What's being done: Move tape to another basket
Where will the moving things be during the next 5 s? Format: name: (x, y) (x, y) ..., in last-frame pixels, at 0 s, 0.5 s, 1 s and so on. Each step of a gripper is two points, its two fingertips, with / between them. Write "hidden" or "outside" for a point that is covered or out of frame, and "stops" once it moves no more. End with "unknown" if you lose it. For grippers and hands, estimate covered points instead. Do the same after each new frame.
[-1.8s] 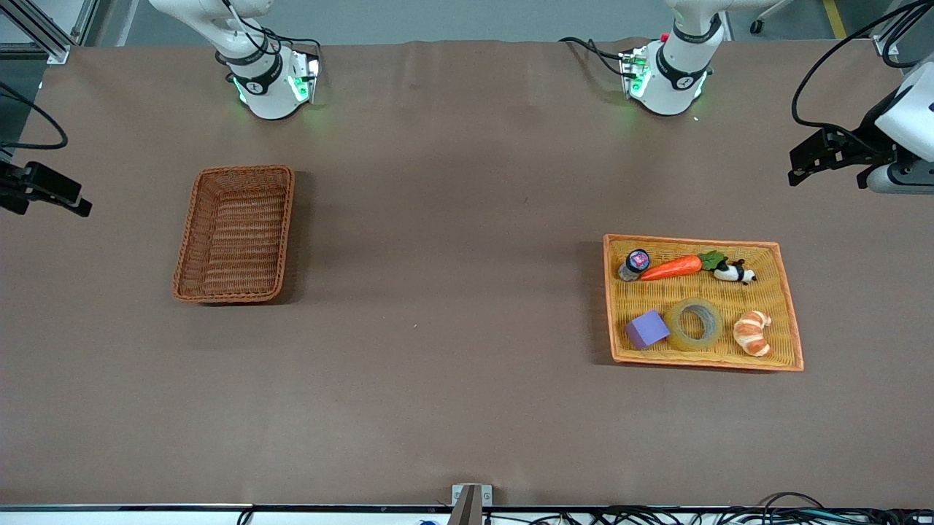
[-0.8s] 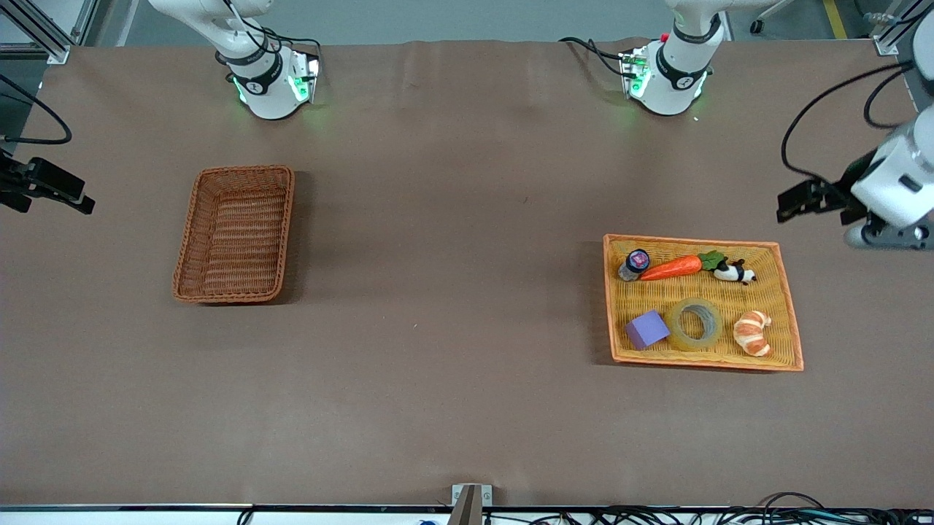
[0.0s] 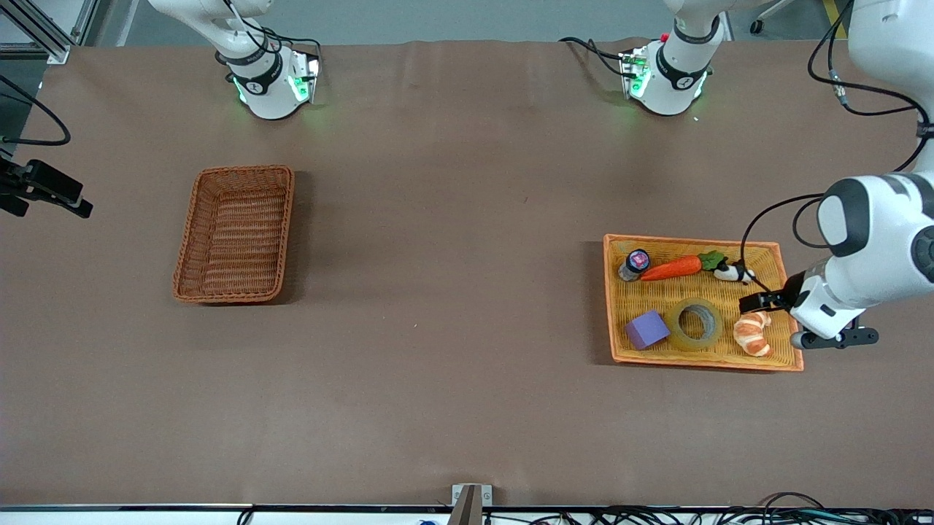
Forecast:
yellowish tape roll: (693, 324) (693, 324) (693, 324) (693, 320) (692, 316) (692, 312) (577, 272) (469, 248) (429, 256) (429, 264) (430, 265)
robot's left gripper: (748, 305)/(790, 301) (723, 315)/(755, 309) (712, 312)/(737, 308) (715, 311)/(725, 309) (719, 315)/(728, 313) (721, 305)/(732, 304) (604, 268)/(615, 269) (478, 236)/(488, 237) (448, 247)/(456, 247) (442, 254)/(460, 254) (478, 278)/(526, 276)

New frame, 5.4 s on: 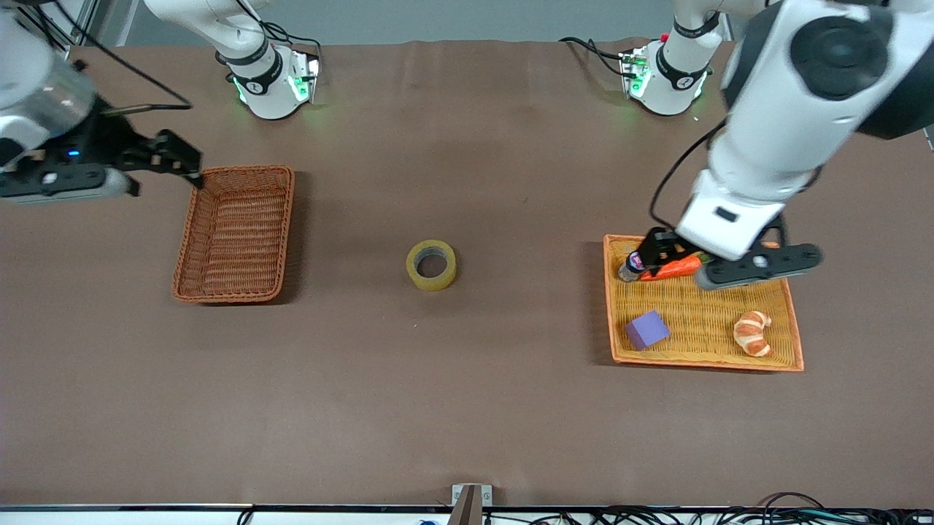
yellowish tape roll: (430, 265) (430, 265) (430, 265) (430, 265) (430, 266) (418, 264) (353, 249) (288, 235) (236, 223) (242, 224) (244, 227)
robot's left gripper: (645, 273)/(705, 262) (722, 254)/(788, 249) (771, 200)/(843, 198) (798, 172)/(869, 173) (795, 172)/(865, 173) (791, 172)/(860, 174) (785, 172)/(854, 174) stops
robot's right gripper: (137, 191)/(196, 184) (287, 229)/(337, 220) (376, 263)/(417, 259) (389, 267)/(428, 264) (398, 269)/(429, 266) (403, 275)/(411, 274) (276, 276)/(287, 275) (191, 239)/(200, 237) (214, 231)/(222, 229) (219, 229)/(227, 228) (198, 229)/(223, 227)

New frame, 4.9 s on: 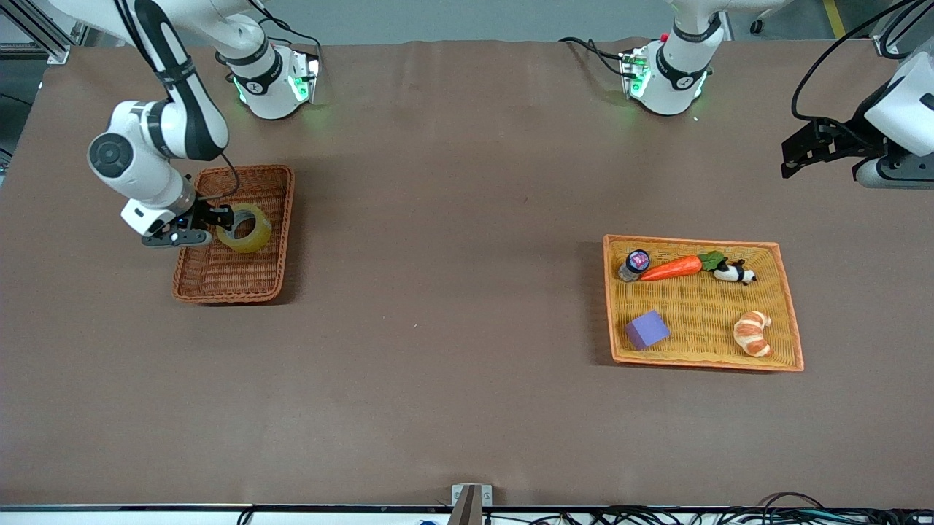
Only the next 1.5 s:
robot's right gripper: (204, 229)/(226, 227) (116, 237)/(165, 235) (22, 198)/(87, 197) (19, 190)/(83, 191)

